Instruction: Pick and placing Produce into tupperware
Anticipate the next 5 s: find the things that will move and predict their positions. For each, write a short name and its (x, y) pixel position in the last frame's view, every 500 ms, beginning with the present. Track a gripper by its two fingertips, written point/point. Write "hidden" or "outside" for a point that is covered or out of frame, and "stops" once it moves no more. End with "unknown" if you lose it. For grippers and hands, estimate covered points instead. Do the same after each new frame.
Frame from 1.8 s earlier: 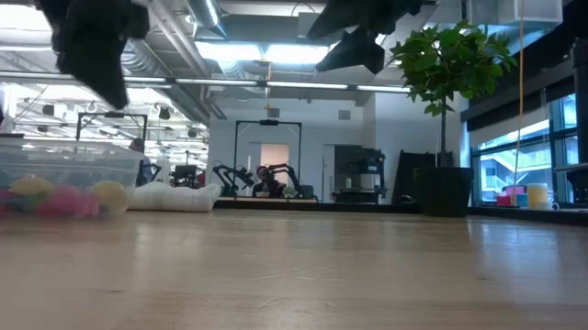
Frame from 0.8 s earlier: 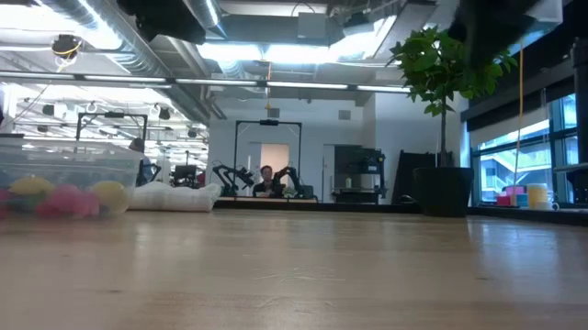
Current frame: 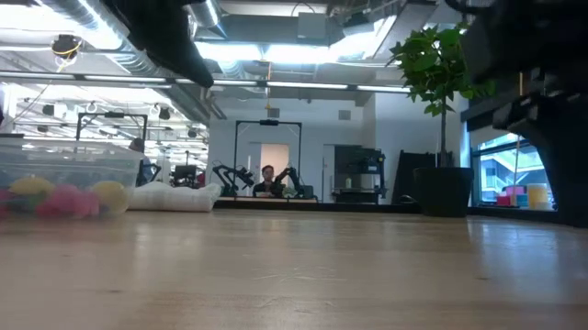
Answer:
red toy fruit: hidden hidden (582, 235) (396, 133) (285, 53) (282, 29) (277, 21) (275, 16) (272, 7) hidden hidden
robot's left gripper: (211, 86)/(211, 84) (211, 88)/(211, 86) (211, 88)/(211, 86) (213, 87)/(212, 85) (250, 44)/(247, 46) (252, 40)/(252, 38) (252, 41)/(252, 39) (264, 22)/(266, 19) outside stops
robot's right gripper: outside/(581, 231) outside outside (367, 122)/(370, 136) (266, 38)/(271, 57) (270, 15)/(273, 34) (267, 10)/(270, 29) (265, 4)/(267, 24) outside/(263, 10) outside outside

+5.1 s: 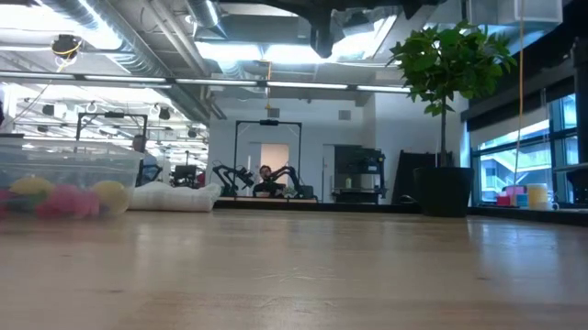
red toy fruit: hidden hidden hidden hidden hidden hidden (75, 128) hidden hidden (66, 193) (68, 192)
robot's left gripper: outside outside outside outside (268, 10)/(270, 8) (179, 83)/(180, 81) (90, 122)/(95, 121) (60, 164)/(68, 164) (54, 169)/(63, 170) (59, 168)/(66, 168) (101, 120)/(105, 117)
robot's right gripper: outside outside outside outside (299, 16)/(299, 58) (304, 41)/(306, 78) (302, 47)/(305, 82) (301, 46)/(305, 81) (302, 46)/(305, 81) (302, 46)/(305, 81) (323, 12)/(320, 46)

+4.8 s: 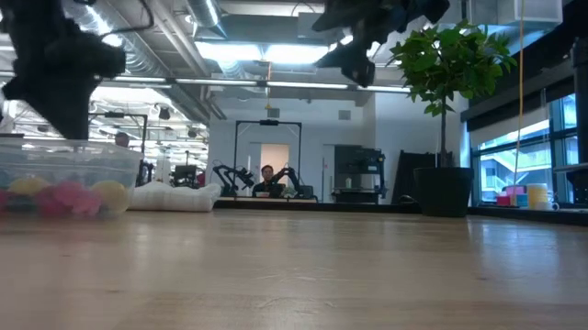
small dark toy produce: hidden hidden hidden hidden hidden hidden hidden hidden (452, 117) (375, 71) (350, 33)
robot's left gripper: (77, 147)/(83, 146) (134, 100)/(138, 90) (217, 32)/(219, 6) (230, 43)/(233, 18) (238, 69)/(242, 49) (238, 69)/(242, 50) (238, 69)/(242, 50) (238, 69)/(242, 50) (238, 69)/(242, 50) (267, 22)/(262, 21) (306, 31)/(310, 32)
robot's right gripper: (313, 31)/(313, 66) (360, 37)/(358, 65) (447, 98)/(455, 113) (536, 156)/(555, 159) (578, 198)/outside outside outside outside (477, 169)/(490, 188) (344, 44)/(346, 67) (341, 23)/(340, 45)

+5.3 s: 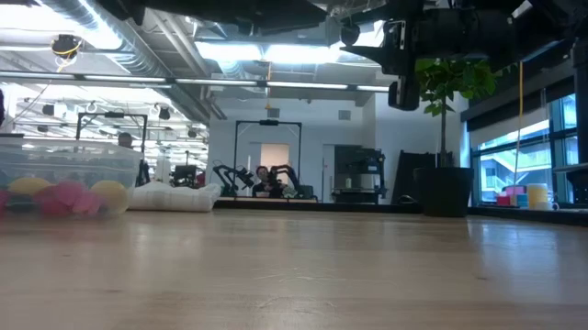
small dark toy produce: (350, 33) (348, 31) (348, 31) (348, 29) (350, 28) (350, 28) (345, 21) (266, 36) (134, 80) (97, 187) (94, 211)
robot's left gripper: (318, 22)/(324, 17) (331, 16)/(338, 10) (359, 21)/(368, 14) (377, 29)/(388, 24) (367, 28)/(375, 25) (366, 29)/(372, 27) (357, 22)/(363, 20) (296, 35)/(298, 34) (133, 90)/(132, 89) (69, 153)/(69, 154) (73, 152)/(74, 153)
robot's right gripper: (340, 23)/(340, 46) (340, 20)/(339, 43) (340, 20)/(339, 42) (340, 20)/(339, 42) (341, 18)/(340, 41) (342, 18)/(340, 41) (345, 8)/(342, 39) (346, 8)/(343, 54) (343, 32)/(342, 73) (340, 50)/(342, 88) (340, 49)/(342, 87)

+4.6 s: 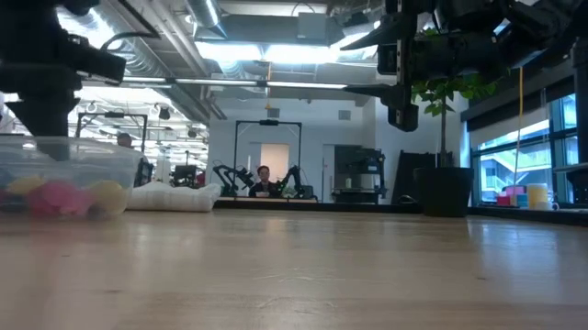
robot's left gripper: (64, 159)/(64, 162) (94, 130)/(95, 129) (147, 18)/(147, 13) (157, 29)/(157, 25) (168, 75)/(169, 73) (165, 89)/(165, 89) (160, 96)/(160, 94) (155, 107)/(156, 104) stops
robot's right gripper: (341, 50)/(342, 88) (340, 45)/(340, 83) (342, 46)/(339, 78) (365, 31)/(365, 56) (385, 29)/(386, 50) (413, 42)/(409, 66) (441, 41)/(434, 65) (456, 47)/(448, 72) (448, 82)/(445, 102) (450, 94)/(445, 113) (450, 94)/(445, 113)

